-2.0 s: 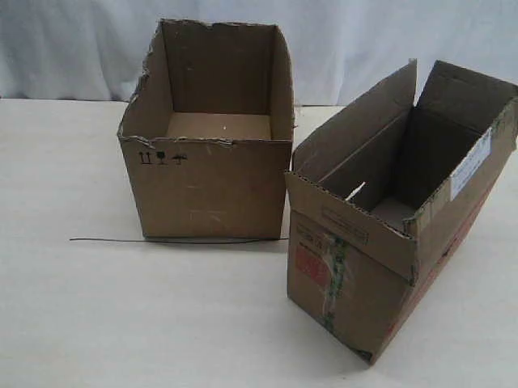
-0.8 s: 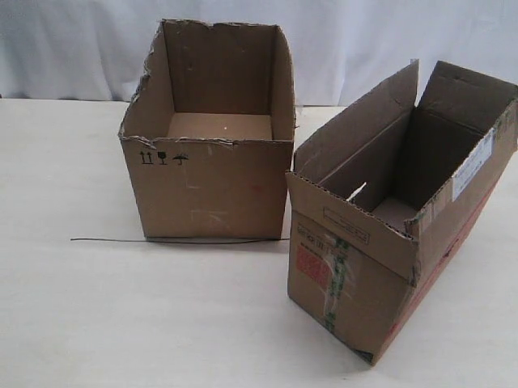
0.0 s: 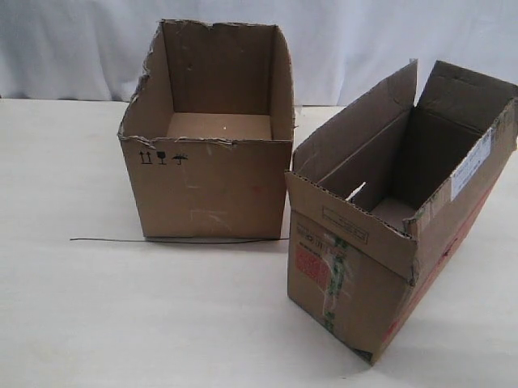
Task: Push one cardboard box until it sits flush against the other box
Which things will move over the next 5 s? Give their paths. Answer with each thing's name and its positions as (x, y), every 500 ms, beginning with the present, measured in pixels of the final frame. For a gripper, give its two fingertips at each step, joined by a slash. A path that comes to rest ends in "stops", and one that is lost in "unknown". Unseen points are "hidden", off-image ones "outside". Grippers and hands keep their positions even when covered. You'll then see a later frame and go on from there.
narrow cardboard box with green tape: (398, 209) (398, 209) (398, 209) (394, 209) (406, 207) (406, 207) (406, 207) (403, 196) (394, 161) (387, 134) (387, 134)
black robot gripper: outside outside (492, 222)/(493, 232) (455, 202)/(455, 210) (478, 170)/(478, 178) outside (433, 360)/(437, 368) (407, 313)/(419, 331) (401, 245)/(414, 263) (397, 190)/(410, 208) outside

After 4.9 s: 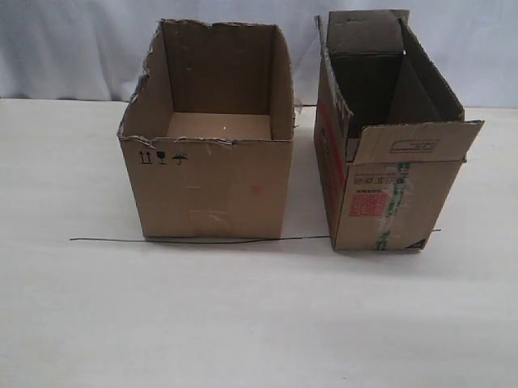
narrow cardboard box with green tape: (387, 134) (387, 134) (387, 134) (357, 133) (352, 133) (347, 133) (346, 133) (353, 134) stops
black robot gripper: outside outside (439, 134)/(439, 142) (398, 133)/(398, 141) (392, 140)/(392, 148) (386, 147)/(386, 154) (384, 149)/(384, 157) (457, 133)/(458, 141) (429, 185)/(429, 194) (395, 196)/(395, 204) outside

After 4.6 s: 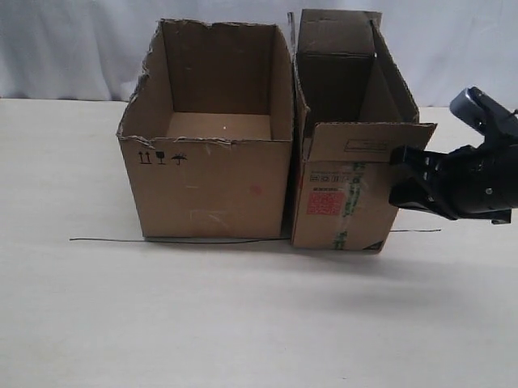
narrow cardboard box with green tape: (355, 134) (354, 129) (353, 124) (353, 124) (348, 124) (344, 124) (339, 125) (346, 126) stops
black robot gripper: (390, 195)/(390, 203) outside outside (426, 113)/(428, 122) (404, 123)/(406, 132) (383, 133)/(384, 141) (373, 136)/(374, 144) outside outside outside outside

